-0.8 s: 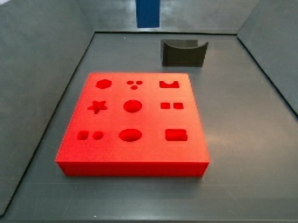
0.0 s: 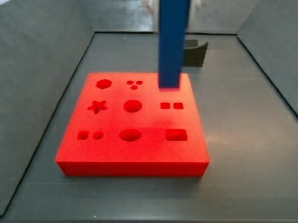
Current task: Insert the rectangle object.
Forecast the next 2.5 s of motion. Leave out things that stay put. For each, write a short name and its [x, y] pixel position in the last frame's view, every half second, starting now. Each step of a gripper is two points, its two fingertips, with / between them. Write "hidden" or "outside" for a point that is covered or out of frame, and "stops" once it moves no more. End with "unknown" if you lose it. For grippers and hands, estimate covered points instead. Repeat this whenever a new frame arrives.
blue rectangular peg: [172, 40] [196, 62] [194, 85] [188, 92] [184, 103] [182, 112]
robot gripper: [156, 33]/[190, 32] [177, 68]/[213, 66] [177, 90]/[210, 88] [173, 96]/[204, 94] [169, 107]/[200, 105] [167, 115]/[197, 113]

